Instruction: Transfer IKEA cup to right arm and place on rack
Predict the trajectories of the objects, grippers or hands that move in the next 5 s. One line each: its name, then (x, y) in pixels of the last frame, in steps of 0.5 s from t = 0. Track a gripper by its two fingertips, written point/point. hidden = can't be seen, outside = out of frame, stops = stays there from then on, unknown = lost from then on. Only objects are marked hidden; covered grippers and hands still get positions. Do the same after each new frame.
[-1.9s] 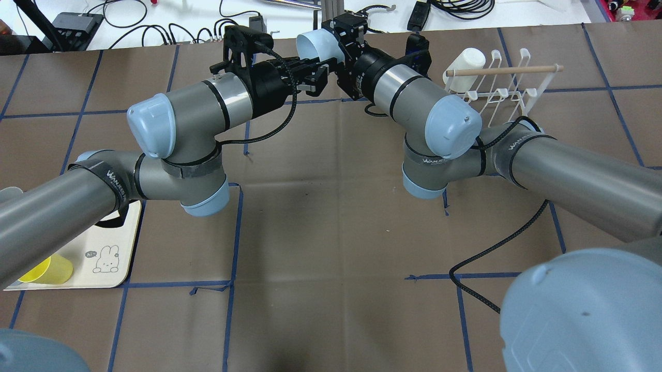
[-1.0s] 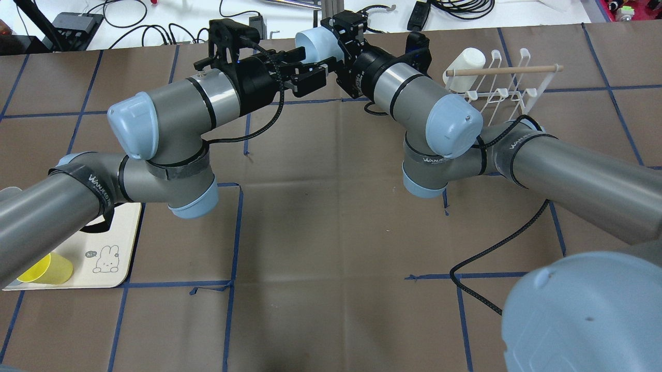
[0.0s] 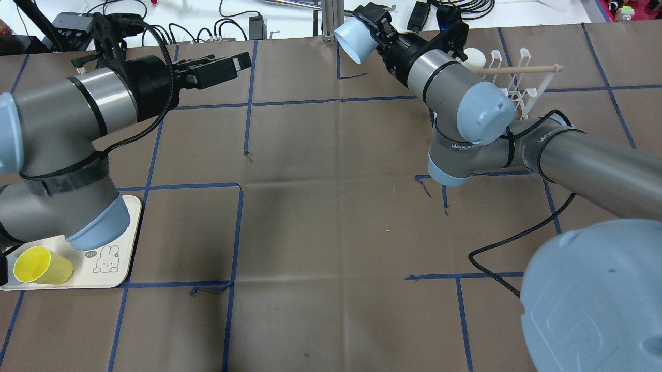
light blue cup: (356, 38) (412, 27) (475, 15) (521, 7) (539, 6) (538, 12) (534, 21) (530, 29) (529, 32) (529, 33) (521, 62)
robot's left gripper: (219, 61)/(250, 59) (177, 78)/(214, 65) (151, 92)/(198, 80) (154, 96)/(205, 92) (152, 110)/(201, 106) (148, 112)/(198, 106) (148, 117)/(198, 110) stops
robot's right gripper: (357, 11)/(369, 36) (402, 4)/(425, 13) outside (507, 3)/outside (523, 3)/outside (519, 11)/(549, 7) (515, 20)/(545, 16) (512, 28)/(541, 24) (512, 30)/(540, 27) (511, 32)/(540, 28) (508, 32)/(547, 28)

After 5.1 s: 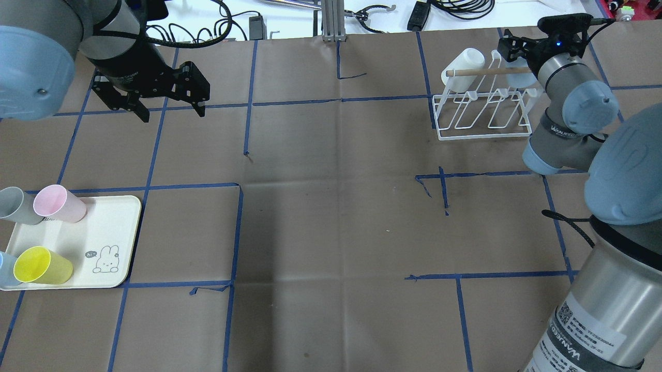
robot's right gripper: (508, 32)/(547, 28) (514, 17)/(555, 13) outside (484, 8)/(534, 1) (478, 56)/(529, 50) (450, 119)/(502, 117) (447, 151)/(503, 150) (459, 149)/(520, 148) (464, 150)/(526, 148) (461, 147)/(521, 146) (461, 146)/(522, 145)

